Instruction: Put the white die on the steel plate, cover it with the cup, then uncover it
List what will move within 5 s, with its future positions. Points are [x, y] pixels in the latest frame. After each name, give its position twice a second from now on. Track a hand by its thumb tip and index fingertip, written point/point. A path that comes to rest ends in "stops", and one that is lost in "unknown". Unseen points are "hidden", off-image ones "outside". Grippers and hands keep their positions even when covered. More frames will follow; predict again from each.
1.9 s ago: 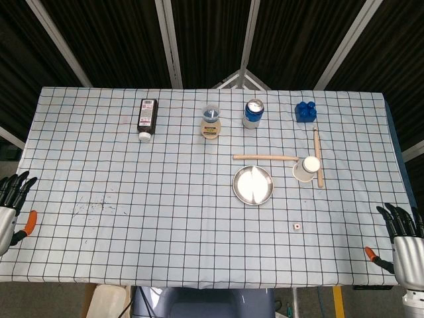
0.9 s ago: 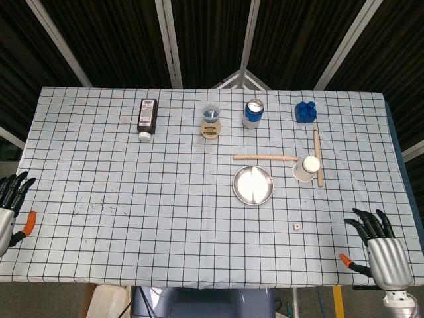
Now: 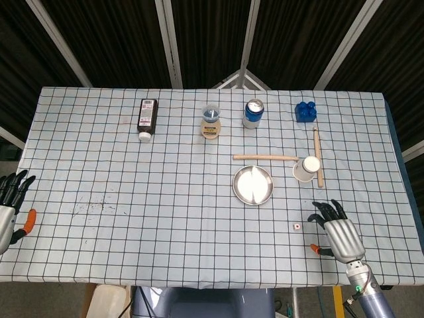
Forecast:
right robot hand: [311, 245]/[308, 221] [304, 240]/[300, 216] [299, 234]/[296, 214] [296, 230]/[294, 214] [297, 230]/[295, 216] [296, 231]/[295, 218] [295, 231]/[294, 220] [296, 231]/[295, 222] [298, 230]/[297, 222] stops

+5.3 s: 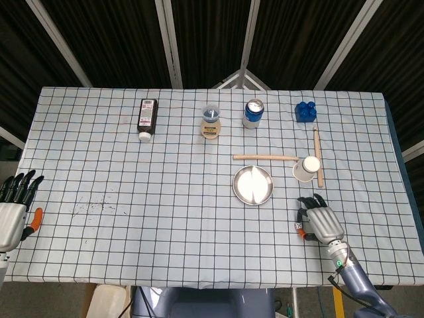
small white die: [299, 226] [291, 221] [264, 202] [255, 189] [255, 185] stops
left robot hand: [40, 209]/[44, 176] [37, 207]/[40, 176] [34, 207]/[36, 174] [32, 206]/[34, 174] [32, 205]/[33, 173] [33, 206]/[35, 174] [34, 206]/[37, 174] [35, 207]/[38, 175] stops
right robot hand: [299, 229]/[299, 222] [292, 225]/[291, 217] [266, 206]/[264, 198] [257, 192]/[255, 185] [256, 191]/[252, 180] [271, 187]/[264, 161] [292, 179]/[286, 147] [311, 181]/[308, 153] [307, 177]/[305, 151] [309, 174]/[308, 153] [309, 173]/[307, 156]

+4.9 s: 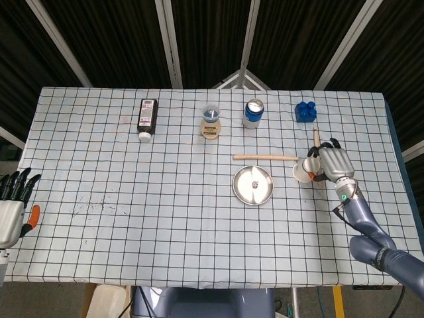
white paper cup: [306, 170] [299, 170] [280, 177] [260, 184] [254, 182] [255, 179] [264, 180] [259, 188] [251, 184] [260, 183] [264, 188]
right robot hand: [309, 173]/[308, 156] [303, 174]/[301, 156] [285, 182]/[281, 163] [265, 188]/[260, 170] [258, 187]/[254, 168] [258, 184]/[254, 166] [268, 186]/[263, 167] [262, 193]/[257, 175] [254, 189]/[249, 172] [263, 187]/[259, 170] [268, 192]/[263, 175]

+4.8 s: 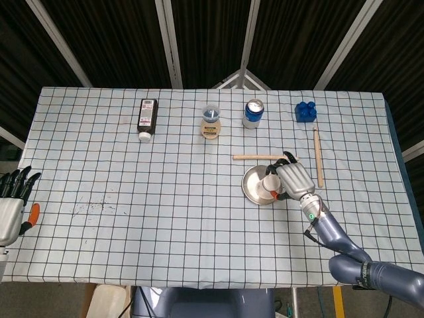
white paper cup: [268, 187] [258, 189] [252, 182] [272, 178] [269, 188] [250, 190] [252, 182] [274, 170] [292, 170] [297, 171] [297, 171]
round steel plate: [262, 185] [257, 187] [253, 185] [263, 180] [268, 184] [254, 189] stops
right robot hand: [272, 191]/[267, 174] [262, 193]/[256, 176] [255, 186]/[250, 169] [275, 182]/[271, 164] [272, 193]/[267, 176] [252, 195]/[246, 178] [255, 187]/[250, 170] [276, 175]/[273, 157] [294, 173]/[291, 156] [300, 177]/[297, 155] [305, 185]/[302, 148]

